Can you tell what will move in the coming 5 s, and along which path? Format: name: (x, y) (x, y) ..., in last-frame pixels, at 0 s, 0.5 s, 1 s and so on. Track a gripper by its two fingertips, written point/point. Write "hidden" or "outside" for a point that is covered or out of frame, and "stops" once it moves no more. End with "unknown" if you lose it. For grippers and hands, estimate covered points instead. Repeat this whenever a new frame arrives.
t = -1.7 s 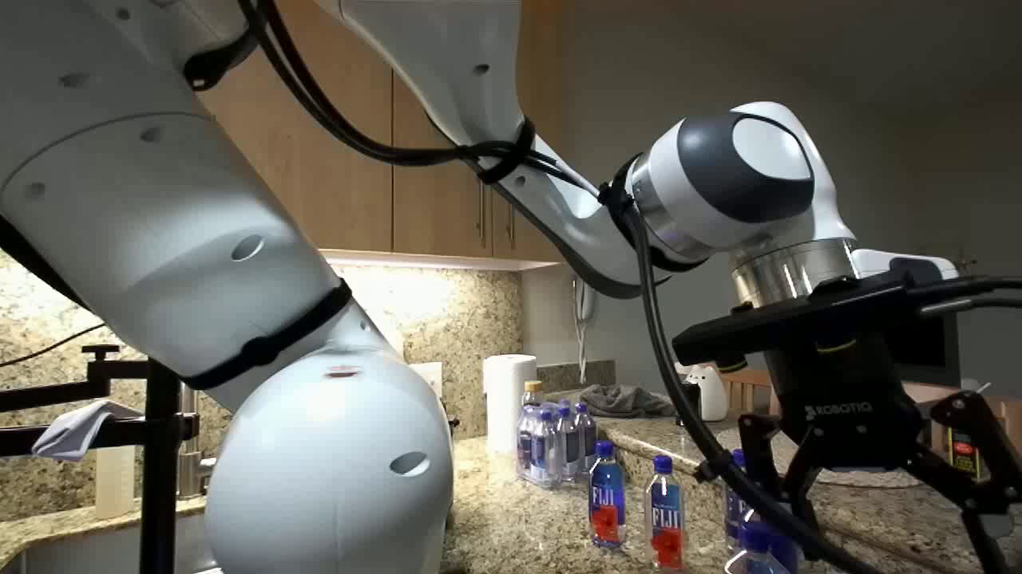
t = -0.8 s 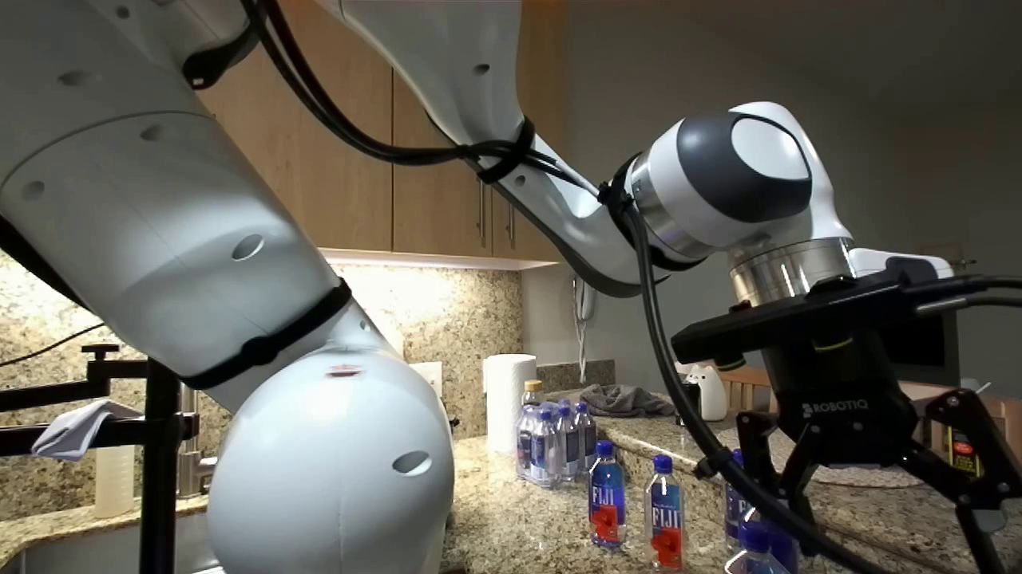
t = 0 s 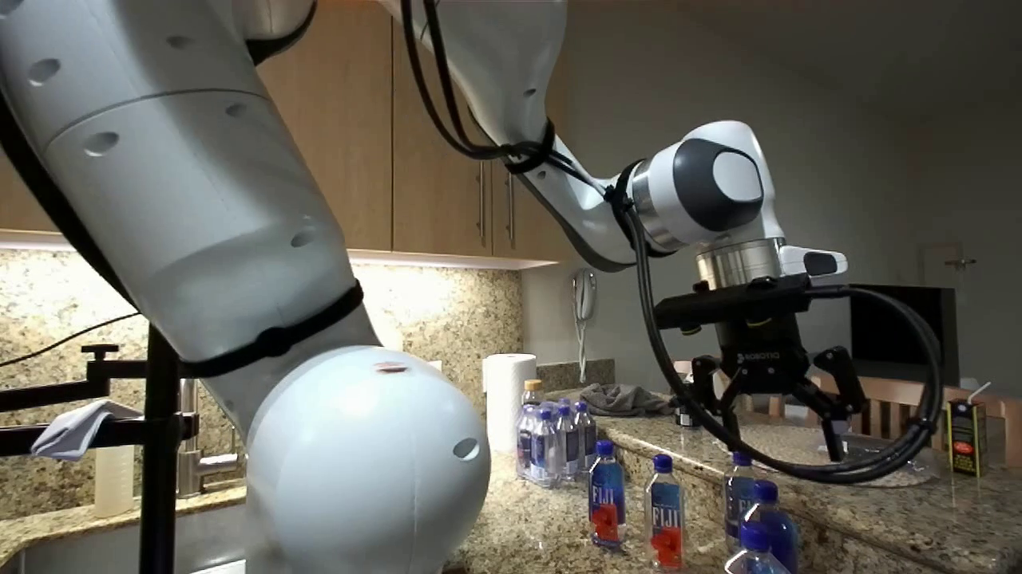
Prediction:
gripper: (835, 460)/(741, 452) (815, 430)/(742, 420) (812, 431)/(741, 421) (794, 442)/(735, 428) (799, 474)/(749, 453) (796, 505)/(747, 482) (798, 519)/(766, 503) (787, 509)/(775, 503) (784, 512)/(775, 508) (793, 514)/(759, 499) (792, 507)/(737, 488)

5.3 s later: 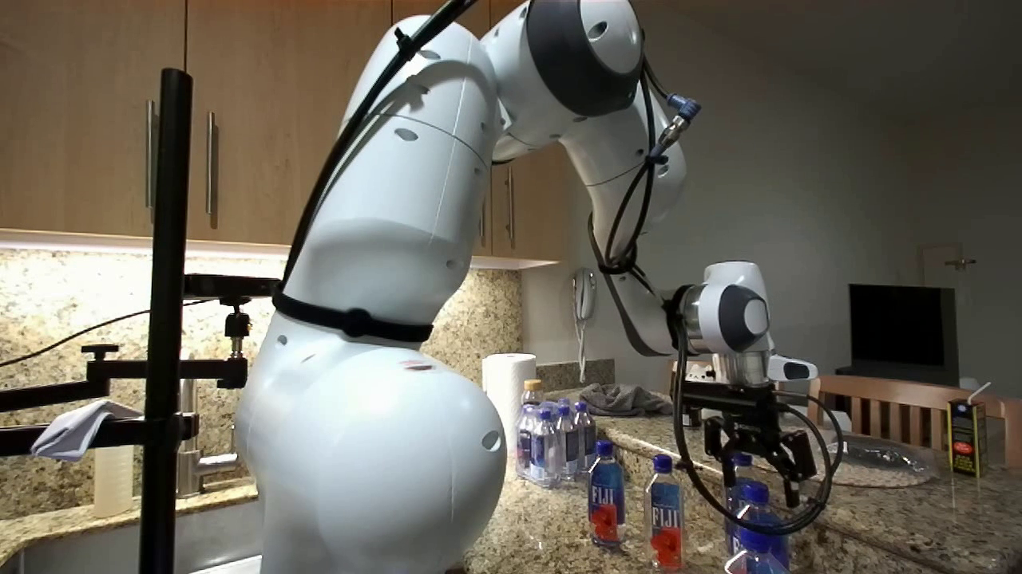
Fiji water bottle with blue cap: (762, 547) (762, 547) (762, 547) (759, 547) (756, 547) (738, 547) (719, 550) (712, 552) stops
gripper: (791, 506)/(734, 488) (781, 516)/(739, 502) (772, 512)/(749, 504) (771, 510)/(749, 503) (771, 510)/(747, 503) (749, 510)/(726, 502) (734, 516)/(711, 507) (725, 525)/(701, 515) (724, 528)/(700, 519) (731, 533)/(707, 524) (730, 534)/(706, 524)

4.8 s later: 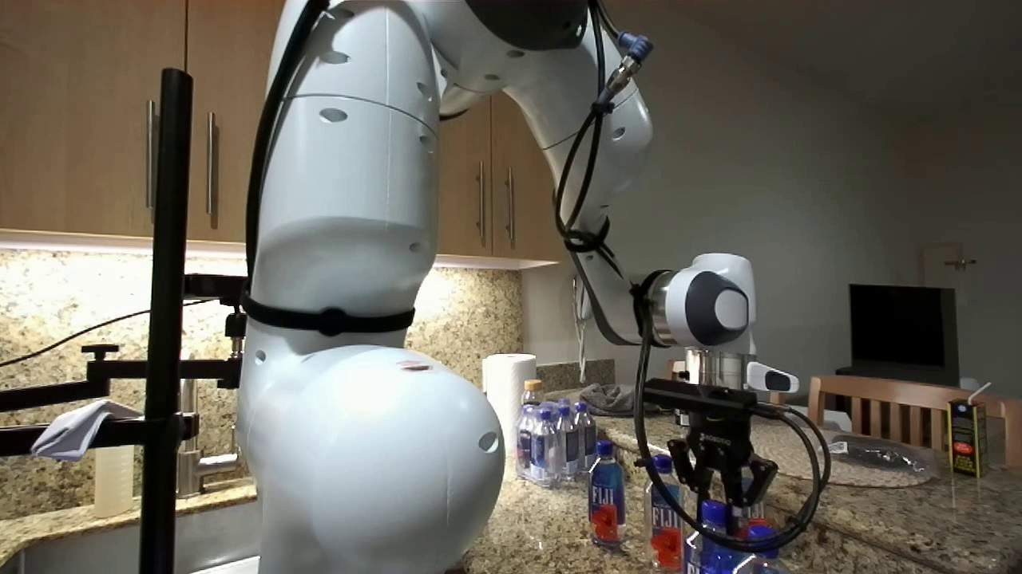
gripper: (730, 534)/(706, 524) (730, 534)/(705, 524) (726, 531)/(701, 521) (721, 532)/(697, 523) (721, 535)/(697, 525) (725, 532)/(700, 523) (725, 537)/(700, 527) (727, 539)/(702, 529) (729, 538)/(704, 528) (735, 538)/(700, 524) (753, 534)/(688, 508)

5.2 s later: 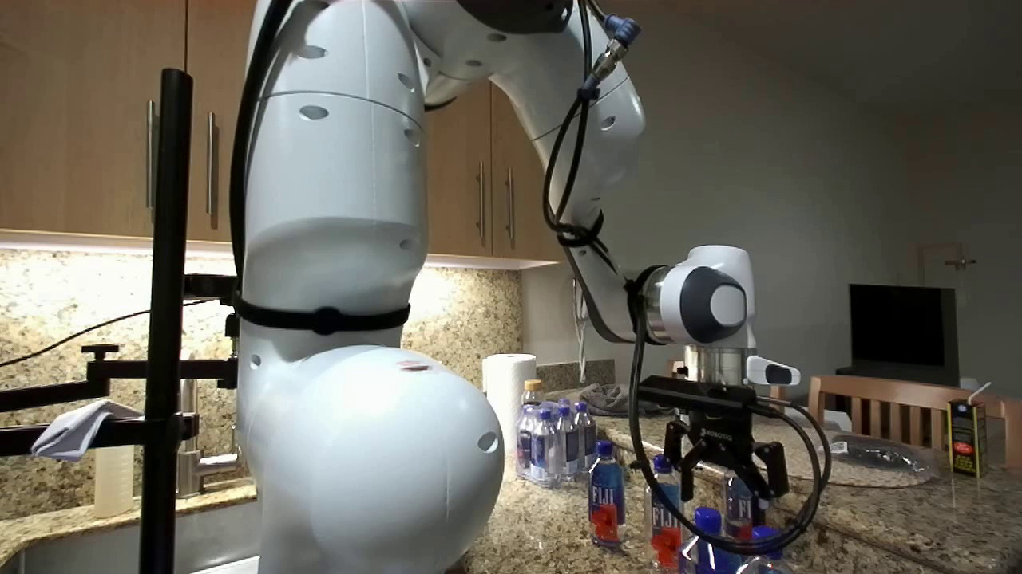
gripper: (756, 528)/(690, 503) (769, 498)/(703, 480) (779, 451)/(714, 446) (762, 430)/(703, 429) (765, 435)/(705, 433) (775, 439)/(717, 437) (772, 447)/(717, 447) (769, 456)/(717, 458) (756, 467)/(727, 468) stops

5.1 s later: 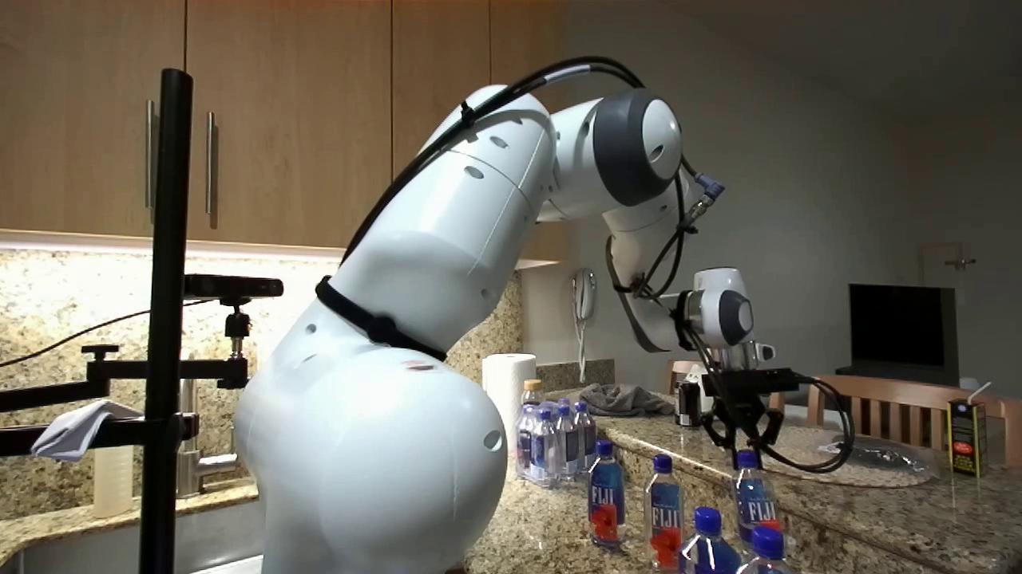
Fiji water bottle with blue cap: (759, 510) (751, 517) (733, 520) (740, 524) (738, 529) (738, 528) (738, 528) (738, 528) (740, 528) (740, 524) (729, 509)
gripper: (758, 468)/(738, 469) (757, 476)/(737, 474) (746, 479)/(725, 474) (751, 473)/(729, 469) (760, 477)/(716, 468) (770, 466)/(711, 456) (761, 471)/(702, 463) (755, 481)/(708, 474) (744, 485)/(723, 482) (753, 487)/(730, 484) (737, 460)/(715, 456)

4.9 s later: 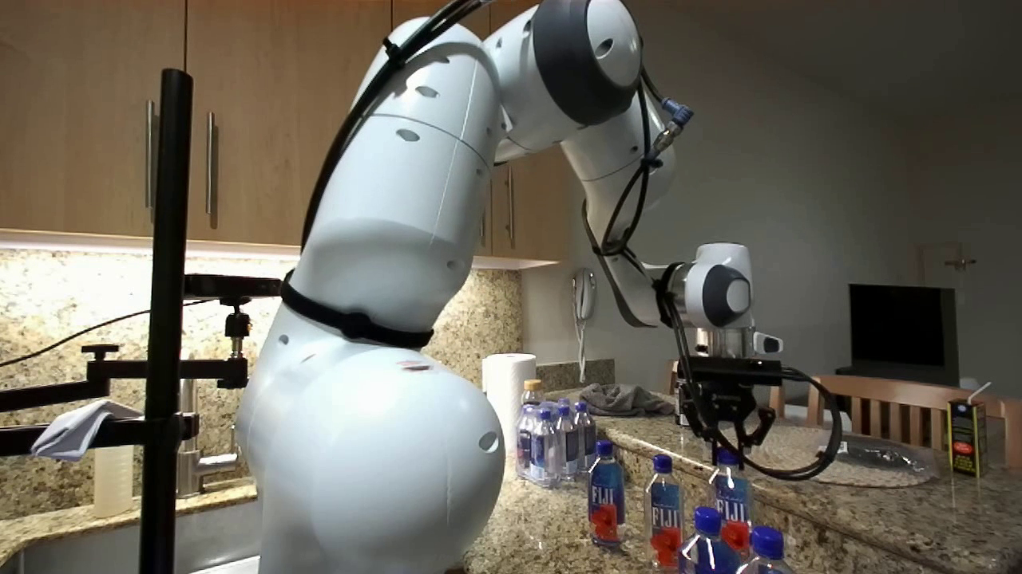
Fiji water bottle with blue cap: (730, 512) (727, 500) (722, 510) (717, 522) (709, 532) (690, 537) (672, 541) (665, 543) stops
gripper: (740, 470)/(718, 466) (736, 453)/(714, 449) (734, 459)/(713, 455) (723, 480)/(703, 474) (715, 492)/(695, 485) (693, 498)/(674, 490) (682, 504)/(663, 495) (676, 509)/(658, 499) stops

